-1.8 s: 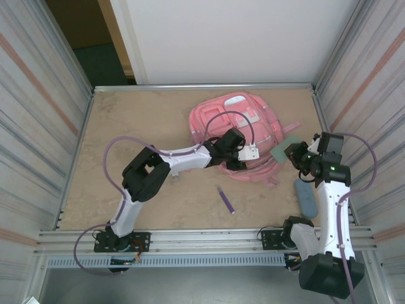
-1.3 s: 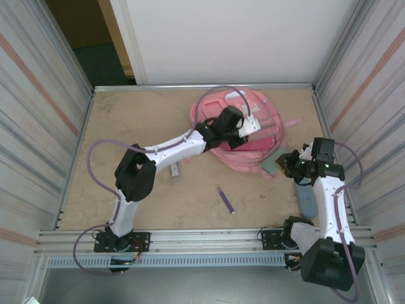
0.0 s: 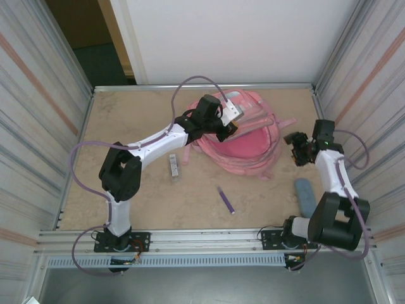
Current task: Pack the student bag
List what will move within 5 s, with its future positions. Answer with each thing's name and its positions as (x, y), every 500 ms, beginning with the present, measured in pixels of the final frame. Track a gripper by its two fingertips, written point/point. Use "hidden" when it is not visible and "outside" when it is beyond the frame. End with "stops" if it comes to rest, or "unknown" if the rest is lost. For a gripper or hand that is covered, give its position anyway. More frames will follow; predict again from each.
pink backpack: (235, 131) (232, 128) (229, 125) (226, 122) (226, 122) (226, 123) (226, 123) (226, 123) (225, 122) (227, 129) (232, 137)
blue glasses case: (306, 198) (294, 193) (282, 187) (273, 182) (273, 179) (276, 171) (278, 163) (280, 158) (280, 159) (264, 155) (246, 142)
robot's left gripper: (238, 124)/(238, 125) (219, 122)/(227, 132) (237, 165)/(242, 178) (267, 166)/(268, 189) (269, 174)/(270, 186) (265, 169)/(271, 178) (270, 161)/(277, 167) (243, 127)/(250, 143) (231, 132)/(234, 141) (236, 124)/(236, 124) (237, 114)/(237, 114)
robot's right gripper: (285, 140)/(291, 154) (296, 170)/(302, 183) (260, 160)/(271, 172) (291, 172)/(302, 194) (287, 169)/(297, 191) (273, 156)/(282, 176) (267, 155)/(270, 165) (277, 152)/(278, 160) (275, 155)/(277, 162) (261, 152)/(263, 160) (237, 136)/(240, 143)

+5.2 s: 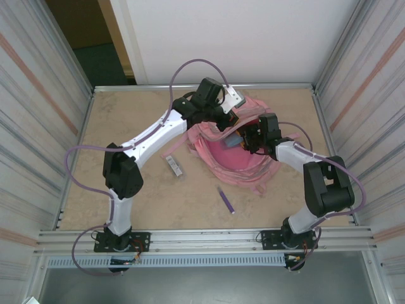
pink backpack: (234, 139) (232, 135) (227, 133) (221, 131) (220, 130) (220, 130) (221, 131) (226, 132) stops
blue glasses case: (240, 136) (234, 136) (233, 132) (233, 129) hidden hidden hidden hidden hidden hidden hidden
robot's left gripper: (240, 117)/(240, 117) (241, 117)/(242, 117) (233, 115)/(233, 115) (229, 118)/(229, 118) (200, 118)/(211, 121) (177, 133)/(188, 131) (184, 132)/(184, 132) (196, 142)/(196, 142) (200, 146)/(200, 146) stops
robot's right gripper: (237, 132)/(239, 139) (229, 128)/(231, 136) (218, 118)/(222, 128) (243, 130)/(250, 140) (255, 137)/(268, 142) (227, 151)/(241, 150) (211, 159)/(225, 158) (202, 160)/(212, 167) (201, 155)/(207, 161) (213, 155)/(215, 157) (212, 152)/(221, 154)

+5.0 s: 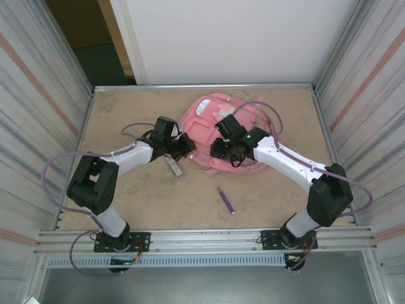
robot's left gripper: (198, 148)/(198, 148) (195, 150)/(200, 145) (192, 149)/(199, 142) (195, 144)/(195, 144) (196, 144)/(196, 144) (195, 143)/(195, 143) (195, 143)/(195, 143) (196, 144)/(196, 144) (194, 142)/(194, 142) (191, 129)/(191, 129) (180, 129)/(186, 123)
robot's right gripper: (212, 152)/(221, 154) (209, 168)/(218, 162) (205, 168)/(211, 159) (208, 162)/(213, 153) (207, 161)/(211, 156) (204, 164)/(208, 157) (208, 158)/(209, 156) (214, 155)/(215, 155) (233, 164)/(234, 165) (238, 159)/(239, 159) (217, 152)/(217, 153)

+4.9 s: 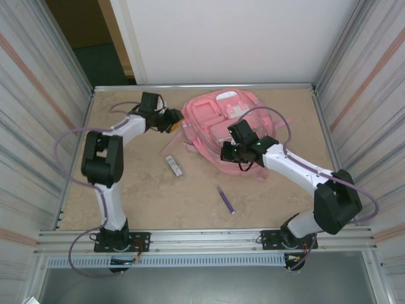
small clear case with white label: (175, 167) (175, 167) (175, 167) (175, 167) (175, 167) (174, 167) (174, 167) (173, 167) (171, 168) (168, 169) (166, 169)
robot's left gripper: (180, 123)/(186, 117) (202, 145)/(210, 140) (200, 142)/(200, 142) (189, 126)/(190, 125) (188, 145)/(197, 139) (200, 146)/(201, 145) (199, 136)/(199, 136) (194, 142)/(204, 136) (207, 145)/(209, 144) (202, 143)/(203, 143) (199, 147)/(205, 144)
robot's right gripper: (221, 154)/(222, 154) (211, 152)/(212, 152) (228, 155)/(229, 155) (229, 154)/(230, 154) (213, 152)/(213, 152) (210, 155)/(211, 155) (235, 151)/(236, 151) (230, 151)/(230, 151) (221, 154)/(222, 154) (249, 148)/(250, 148) (251, 150)/(256, 151)

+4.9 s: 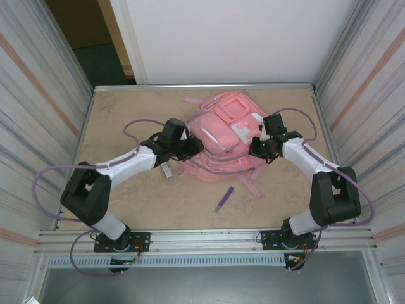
pink backpack: (227, 137) (227, 137) (227, 137) (235, 137) (235, 138) (235, 139) (235, 140) (238, 142) (244, 143) stops
robot's left gripper: (203, 148)/(205, 146) (186, 137)/(196, 134) (192, 142)/(200, 139) (202, 139)/(202, 139) (203, 140)/(203, 140) (203, 139)/(203, 139) (202, 138)/(202, 138) (202, 139)/(202, 139) (200, 152)/(206, 151) (227, 168)/(234, 174) (230, 165)/(237, 170)
robot's right gripper: (250, 151)/(251, 151) (255, 142)/(269, 145) (243, 143)/(265, 141) (234, 153)/(249, 151) (231, 155)/(244, 151) (228, 160)/(238, 155) (228, 162)/(229, 162) (212, 167)/(213, 167) (217, 154)/(229, 155) (236, 158)/(245, 165) (238, 158)/(238, 158)

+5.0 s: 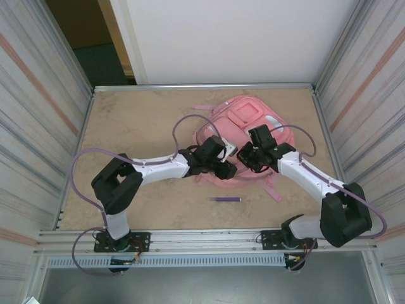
pink backpack: (244, 142) (242, 139) (240, 137) (243, 141) (241, 142) (242, 144) (244, 147) (237, 143) (234, 140) stops
robot's left gripper: (230, 165)/(237, 170) (234, 164)/(234, 164) (219, 148)/(219, 148) (236, 152)/(236, 152) (232, 156)/(232, 156) (217, 153)/(217, 153) (239, 163)/(239, 163) (219, 154)/(219, 154) (231, 157)/(231, 157) (222, 154)/(222, 154) (204, 145)/(211, 148)
robot's right gripper: (238, 158)/(238, 158) (242, 155)/(242, 155) (249, 145)/(249, 145) (247, 148)/(255, 160) (254, 158)/(254, 158) (256, 149)/(264, 159) (246, 159)/(249, 162) (247, 150)/(248, 151) (239, 148)/(246, 158) (240, 150)/(241, 151) (234, 148)/(241, 154)

